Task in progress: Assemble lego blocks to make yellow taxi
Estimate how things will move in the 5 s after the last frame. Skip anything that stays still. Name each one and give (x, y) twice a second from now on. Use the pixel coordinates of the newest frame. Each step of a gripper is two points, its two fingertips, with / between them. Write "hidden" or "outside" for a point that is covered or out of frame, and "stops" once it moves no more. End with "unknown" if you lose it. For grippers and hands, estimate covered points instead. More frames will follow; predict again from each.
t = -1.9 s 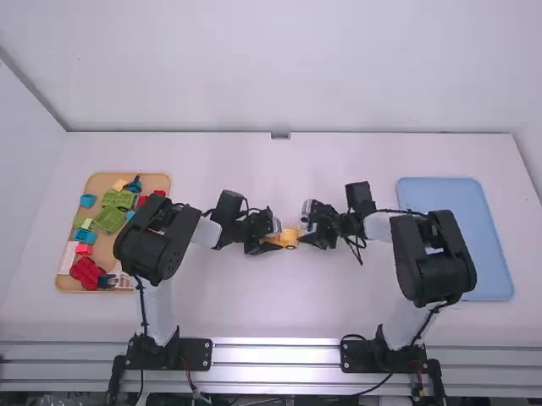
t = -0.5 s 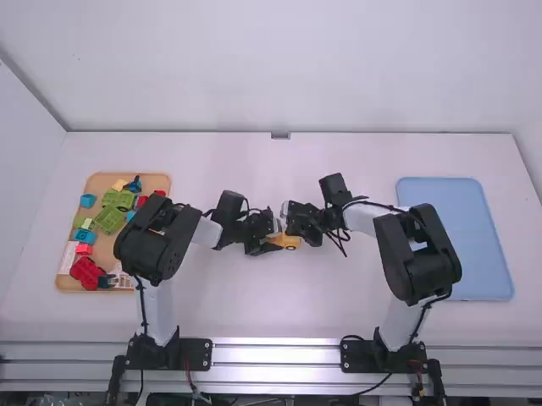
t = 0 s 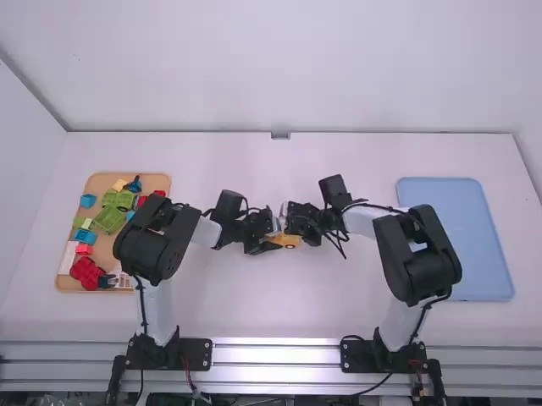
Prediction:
robot's left gripper: (277, 229)/(280, 247) (278, 229)/(280, 246) (278, 229)/(280, 246) (279, 229)/(281, 247) (276, 224)/(280, 254) (220, 189)/(239, 219) (119, 196)/(161, 190) (71, 197)/(111, 176) (74, 171)/(110, 152) (86, 165)/(120, 153) (94, 178)/(125, 177)
robot's right gripper: (287, 231)/(287, 231) (296, 225)/(298, 212) (288, 231)/(288, 231) (289, 231)/(289, 231) (296, 228)/(303, 196) (278, 209)/(287, 176) (242, 197)/(252, 165) (219, 204)/(226, 166) (221, 200)/(229, 163) stops

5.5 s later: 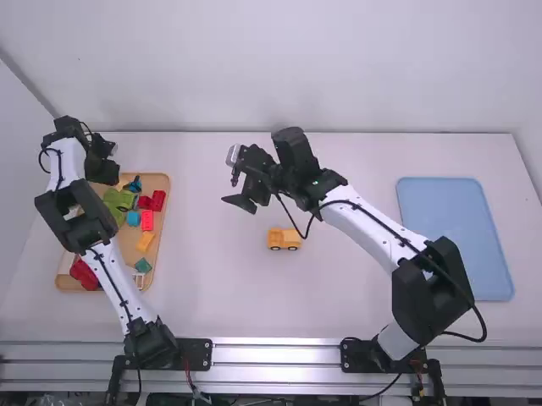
small yellow lego block: (119, 185) (119, 185) hidden hidden (179, 160) (201, 166) (237, 175) (274, 184) (274, 184) (278, 183) (273, 187)
robot's left gripper: (98, 178)/(118, 181) (110, 182)/(123, 188) (115, 187)/(122, 191) (114, 184)/(122, 186) (122, 159)/(130, 163) (235, 173)/(240, 182) (270, 185)/(271, 194) (274, 185)/(275, 194) (272, 175)/(277, 207) (269, 175)/(276, 205) (272, 183)/(276, 202)
robot's right gripper: (224, 198)/(234, 161) (222, 198)/(233, 161) (222, 198)/(233, 161) (227, 189)/(241, 154) (243, 179)/(259, 147) (264, 191)/(269, 156) (276, 196)/(276, 169) (274, 190)/(274, 177) (271, 188)/(271, 179) (278, 181)/(279, 172) (271, 189)/(271, 180)

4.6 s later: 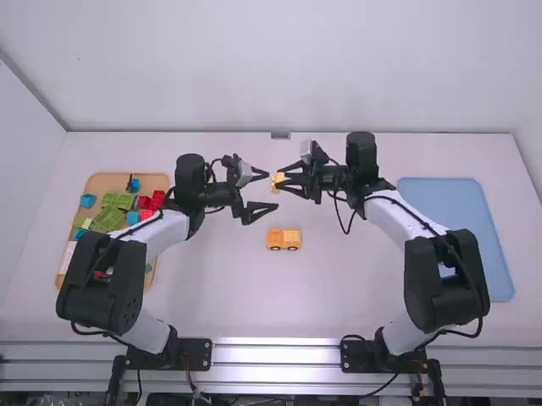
small yellow lego block: (279, 183) (271, 189) (273, 189) (263, 207) (246, 227) (244, 234) stops
robot's left gripper: (269, 175)/(277, 205) (273, 184)/(275, 202) (274, 191)/(275, 197) (263, 210)/(267, 215) (236, 230)/(244, 232) (242, 232)/(249, 227) (243, 241)/(246, 233) (247, 240)/(247, 231) (241, 257)/(243, 226) (213, 182)/(247, 170) (230, 183)/(237, 215)
robot's right gripper: (276, 183)/(276, 175) (271, 190)/(271, 181) (273, 192)/(273, 183) (280, 189)/(290, 161) (301, 172)/(326, 149) (304, 175)/(329, 153) (304, 176)/(329, 154) (304, 177)/(329, 155) (304, 176)/(329, 155) (304, 176)/(329, 155) (299, 177)/(323, 154)

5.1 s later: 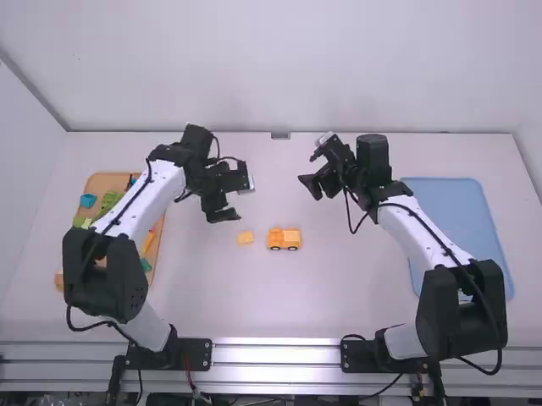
small yellow lego block: (245, 238) (245, 238) (245, 238) (245, 238) (246, 238) (246, 235) (252, 226) (262, 229) (268, 232) (274, 235) (274, 236)
robot's left gripper: (234, 185)/(237, 218) (231, 212)/(237, 242) (242, 226)/(244, 246) (247, 232)/(249, 246) (246, 234)/(248, 246) (246, 236)/(247, 244) (255, 221)/(255, 230) (274, 231)/(274, 240) stops
robot's right gripper: (300, 176)/(324, 154) (300, 176)/(325, 153) (300, 176)/(325, 153) (298, 178)/(322, 155) (298, 178)/(322, 155) (300, 187)/(324, 164) (298, 226)/(310, 196) (286, 254)/(289, 224) (284, 243)/(285, 229) stops

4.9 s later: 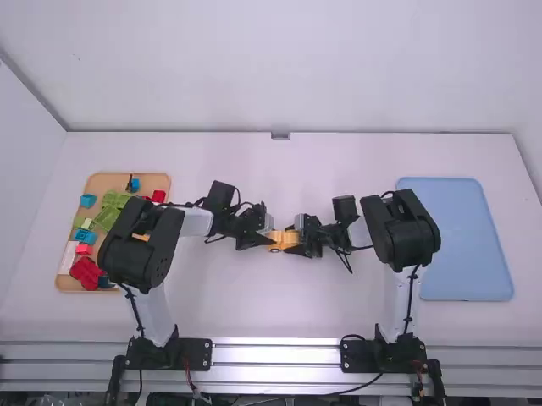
robot's left gripper: (275, 233)/(275, 242) (276, 233)/(276, 242) (276, 231)/(276, 244) (276, 227)/(276, 246) (280, 231)/(279, 240) (279, 230)/(280, 237) (279, 234)/(279, 241) (279, 228)/(279, 247) (275, 229)/(275, 229) (278, 247)/(278, 247) (277, 241)/(277, 241)

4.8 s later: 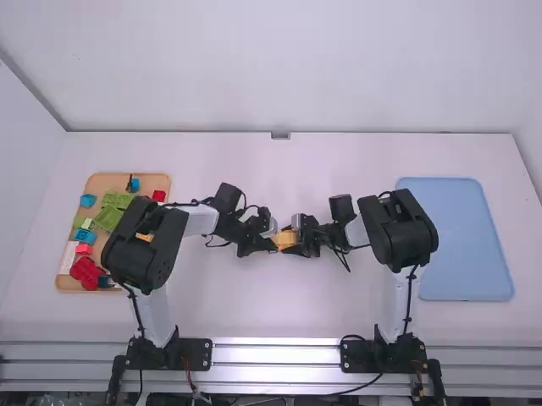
robot's left gripper: (276, 249)/(276, 249) (279, 236)/(279, 236) (278, 237)/(278, 237) (251, 181)/(264, 212) (200, 170)/(230, 188) (144, 182)/(185, 179) (73, 203)/(110, 178) (81, 227)/(117, 206) (112, 232)/(139, 229) (125, 235)/(146, 239) (133, 242)/(149, 246)
robot's right gripper: (282, 248)/(283, 231) (282, 248)/(283, 231) (283, 247)/(283, 231) (281, 243)/(282, 225) (295, 233)/(304, 203) (259, 204)/(267, 168) (234, 209)/(240, 170) (233, 209)/(240, 170) (237, 201)/(248, 164) (238, 199)/(251, 162) (246, 191)/(261, 156)

